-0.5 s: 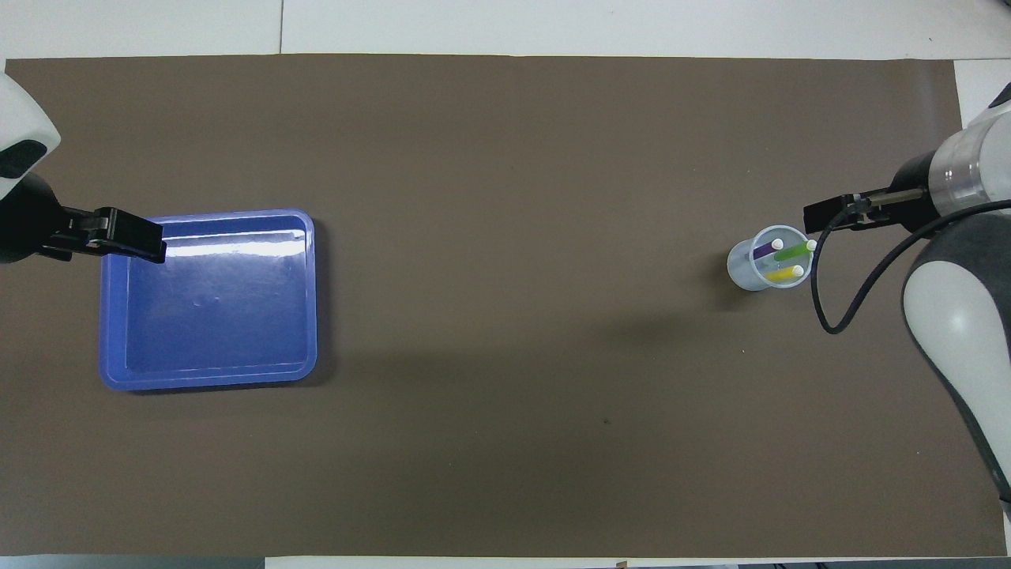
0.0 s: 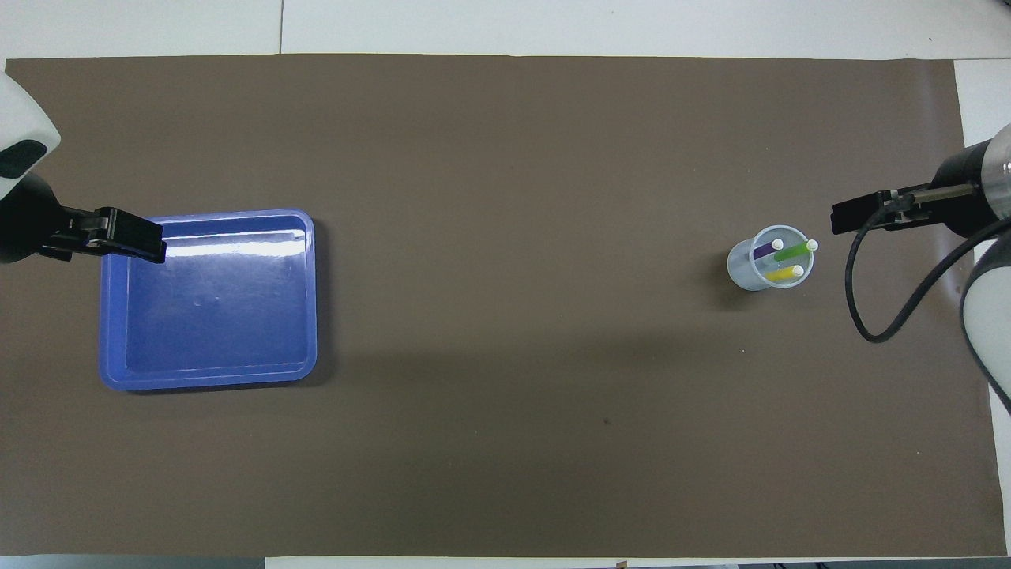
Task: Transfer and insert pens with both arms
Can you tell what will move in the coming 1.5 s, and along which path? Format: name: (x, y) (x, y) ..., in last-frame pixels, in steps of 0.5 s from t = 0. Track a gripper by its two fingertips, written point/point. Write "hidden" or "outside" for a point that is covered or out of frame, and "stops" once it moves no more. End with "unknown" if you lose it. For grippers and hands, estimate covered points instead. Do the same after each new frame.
robot's right gripper: (927, 213)/(841, 223) (957, 221)/(865, 232) (951, 236)/(857, 242) (951, 241)/(858, 247)

